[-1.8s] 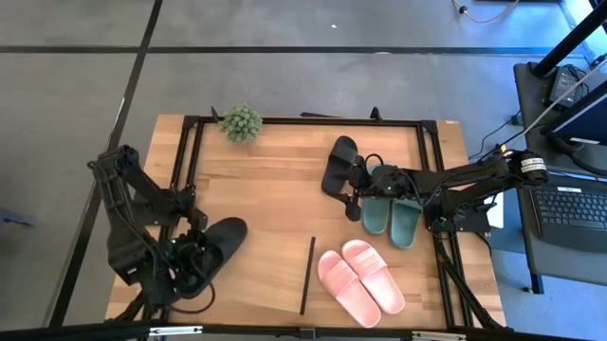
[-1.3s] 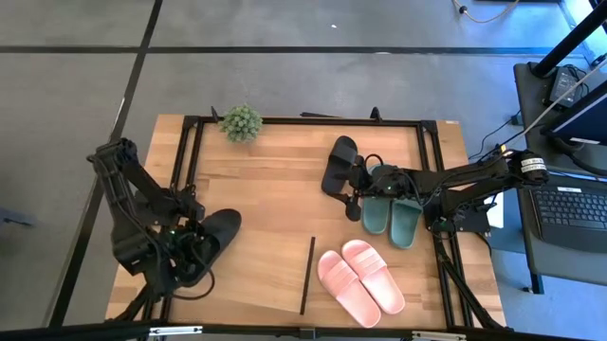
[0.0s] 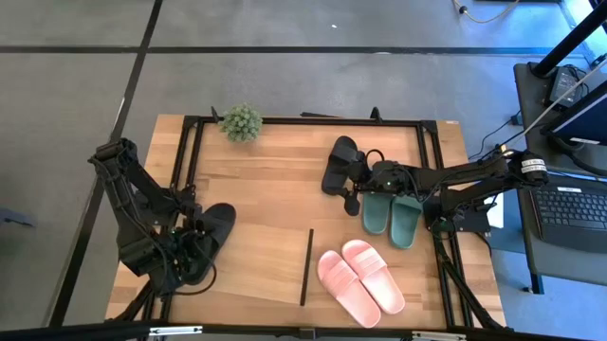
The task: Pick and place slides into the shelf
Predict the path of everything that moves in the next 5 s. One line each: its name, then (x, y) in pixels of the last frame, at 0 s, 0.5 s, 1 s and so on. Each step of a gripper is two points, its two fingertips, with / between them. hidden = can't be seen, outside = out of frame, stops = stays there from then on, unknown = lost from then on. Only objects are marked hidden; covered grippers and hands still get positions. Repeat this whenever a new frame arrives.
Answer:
black slide sandal: (208, 243) (207, 245) (206, 246) (204, 248) (202, 250) (199, 253) (196, 257) (190, 261) (183, 264) (178, 266) (175, 268)
robot's left gripper: (214, 225)/(213, 233) (213, 231)/(212, 244) (243, 218)/(244, 231) (250, 224)/(248, 236) (242, 225)/(242, 236) (227, 224)/(228, 235) (219, 234)/(220, 245) (220, 247)/(219, 258) (205, 252)/(204, 264) (211, 264)/(209, 276) (198, 278)/(197, 290)

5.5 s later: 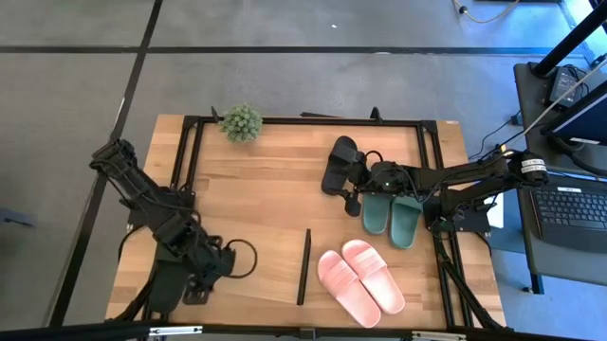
black slide sandal: (339, 166) (339, 166) (339, 166) (339, 166) (339, 166) (339, 165) (339, 164) (337, 164) (328, 163) (319, 162) (313, 165)
robot's left gripper: (217, 278)/(214, 290) (264, 210)/(264, 222) (280, 168)/(280, 179) (283, 163)/(282, 174) (280, 160)/(280, 171) (279, 163)/(279, 173) (279, 163)/(279, 173) (279, 163)/(279, 173) (280, 161)/(281, 169) (278, 152)/(279, 156) (287, 157)/(287, 160)
robot's right gripper: (328, 189)/(331, 173) (329, 183)/(334, 168) (337, 169)/(346, 155) (343, 160)/(351, 147) (345, 166)/(351, 154) (343, 161)/(350, 150) (346, 157)/(348, 154) (346, 156)/(347, 156) (339, 148)/(339, 148) (323, 158)/(323, 157) (312, 169)/(312, 169)

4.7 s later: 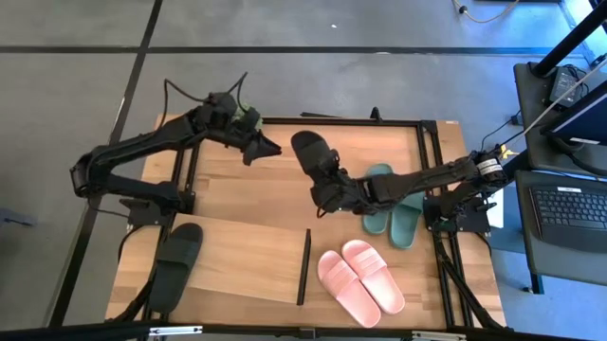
black slide sandal: (316, 162) (311, 167) (306, 173) (303, 174) (303, 170) (303, 166) (266, 191) (236, 224) (217, 259) (213, 266) (217, 261)
robot's left gripper: (281, 149)/(281, 153) (289, 160)/(290, 163) (294, 170)/(294, 172) (294, 171)/(294, 172) (294, 166)/(294, 166) (291, 160)/(291, 160) (250, 175)/(250, 175) (230, 207)/(229, 207) (215, 237)/(215, 237) (213, 245)/(213, 245) (220, 240)/(220, 240)
robot's right gripper: (318, 161)/(318, 161) (311, 171)/(311, 170) (306, 175)/(306, 175) (306, 175)/(306, 175) (307, 177)/(306, 173) (317, 169)/(318, 157) (346, 166)/(350, 151) stops

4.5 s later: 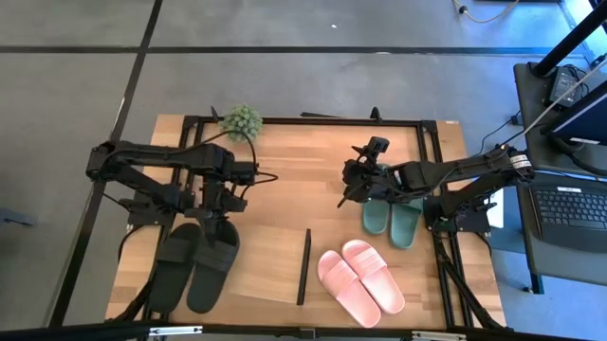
black slide sandal: (213, 266) (217, 261) (221, 257) (222, 256) (222, 256) (222, 256) (222, 256) (222, 256) (222, 256) (220, 258) (215, 265)
robot's left gripper: (213, 245)/(213, 245) (220, 240)/(220, 240) (224, 233)/(224, 234) (225, 232)/(224, 233) (226, 229)/(223, 234) (244, 209)/(240, 217) (267, 203)/(266, 212) (261, 211)/(261, 221) (253, 221)/(253, 230) (249, 230)/(249, 239) (245, 237)/(245, 246)

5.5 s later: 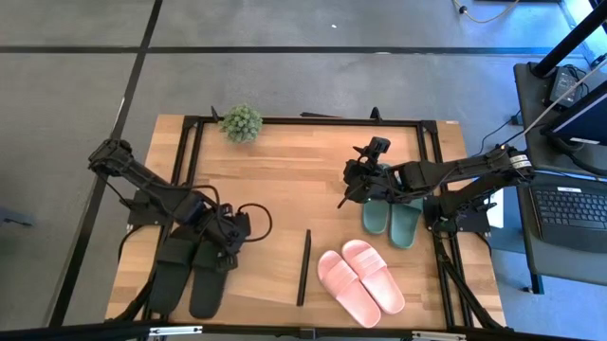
robot's left gripper: (237, 242)/(238, 252) (239, 246)/(239, 256) (242, 259)/(239, 269) (242, 267)/(238, 278) (241, 270)/(238, 280) (236, 275)/(233, 286) (239, 278)/(234, 288) (254, 273)/(248, 284) (263, 285)/(253, 294) (284, 249)/(278, 258) (295, 213)/(289, 223)
robot's right gripper: (347, 163)/(354, 148) (347, 163)/(354, 148) (347, 163)/(354, 148) (347, 163)/(354, 148) (347, 163)/(354, 148) (347, 163)/(354, 148) (347, 163)/(354, 148) (342, 181)/(346, 165) (341, 181)/(345, 166) (342, 183)/(344, 168) (351, 181)/(355, 167)

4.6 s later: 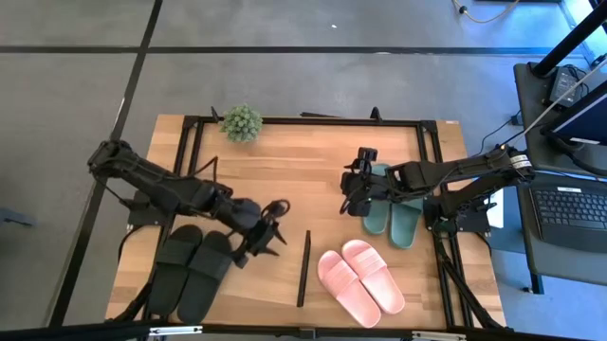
teal slide sandal: (377, 199) (377, 199) (377, 199) (377, 199) (377, 199) (377, 199) (377, 198) (375, 196) (374, 194) (372, 188) (369, 182)
robot's left gripper: (286, 244)/(280, 254) (297, 205)/(292, 214) (302, 183)/(297, 193) (304, 174)/(300, 184) (303, 176)/(299, 186) (303, 176)/(299, 186) (302, 177)/(299, 186) (302, 177)/(299, 186) (302, 177)/(299, 186) (302, 177)/(299, 186) (300, 156)/(301, 162)
robot's right gripper: (342, 184)/(345, 168) (356, 180)/(360, 165) (366, 179)/(370, 165) (371, 183)/(375, 169) (367, 193)/(370, 179) (374, 195)/(376, 182) (374, 190)/(377, 179) (376, 187)/(378, 179) (377, 183)/(379, 178) (375, 176)/(376, 175) (363, 166)/(363, 166)

